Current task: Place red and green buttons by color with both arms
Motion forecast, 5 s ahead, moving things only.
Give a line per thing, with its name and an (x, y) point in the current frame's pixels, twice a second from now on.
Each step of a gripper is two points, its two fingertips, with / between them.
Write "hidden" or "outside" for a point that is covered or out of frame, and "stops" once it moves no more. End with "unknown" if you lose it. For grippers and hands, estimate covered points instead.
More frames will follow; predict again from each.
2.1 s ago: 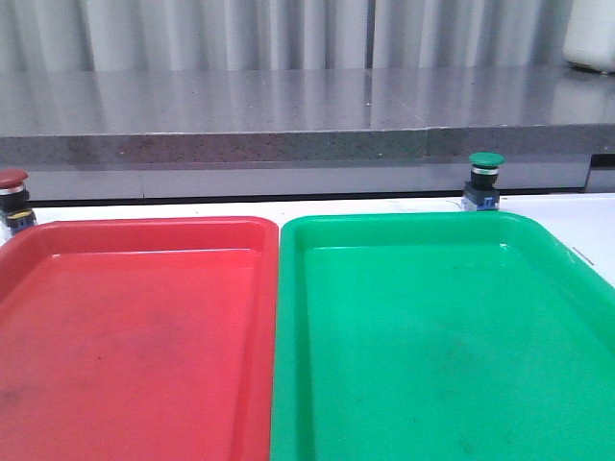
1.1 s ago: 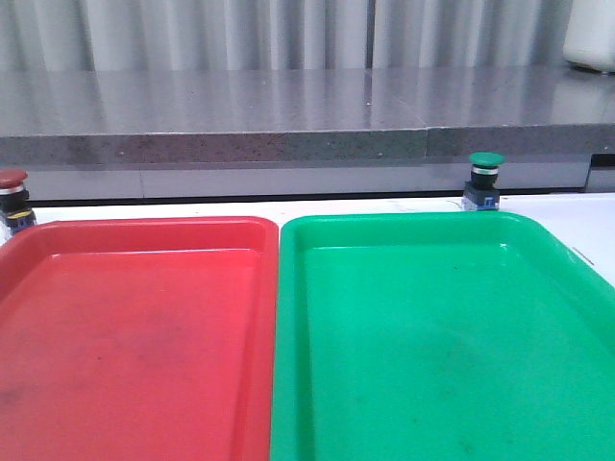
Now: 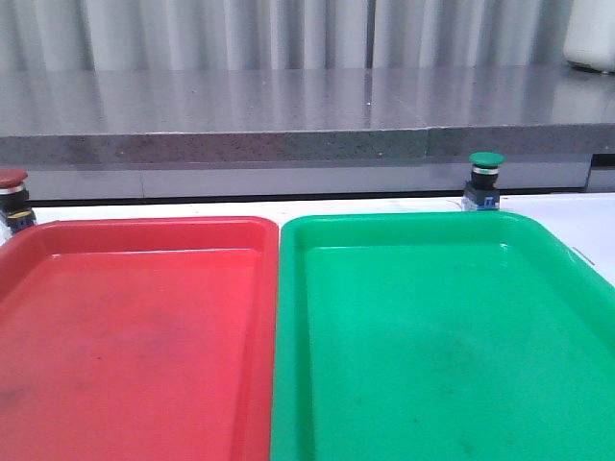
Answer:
red push button: (14, 204) (14, 204) (14, 204) (14, 204) (11, 189) (8, 172) (31, 171) (56, 195) (73, 265) (74, 286) (74, 286)
robot's left gripper: outside outside outside outside/(19, 193) outside/(28, 207) outside/(12, 161) outside/(8, 69) (67, 188)/(105, 193) (85, 274)/(120, 281) (76, 281)/(134, 293) (3, 115)/(76, 123)

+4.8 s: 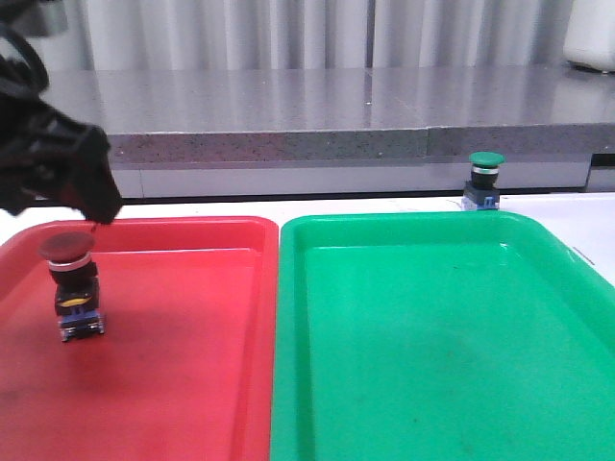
green push button: (483, 184) (483, 184) (483, 184) (483, 184) (483, 184) (483, 184) (483, 184) (487, 130) (490, 76) (474, 192) (462, 267)
robot's left gripper: (54, 226)/(118, 238) outside outside outside stops
robot's right gripper: outside outside outside outside (590, 85)/outside (483, 134)/(535, 135) (455, 182)/(495, 185) (464, 151)/(493, 153) (455, 65)/(488, 65) (425, 198)/(460, 191) (413, 274)/(446, 264)

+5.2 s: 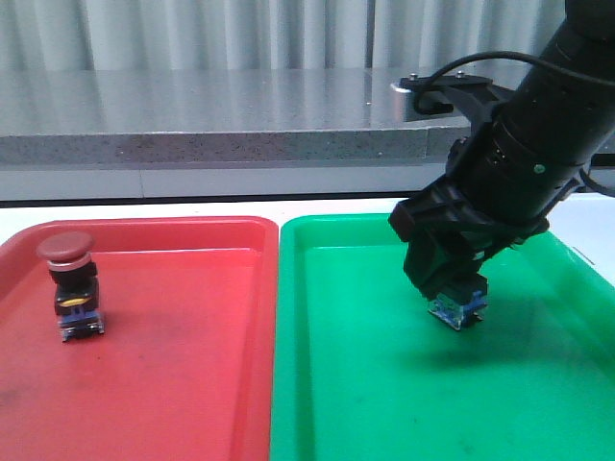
robot's right gripper: (410, 280)/(452, 267) (470, 141)/(529, 128) outside outside outside outside stops

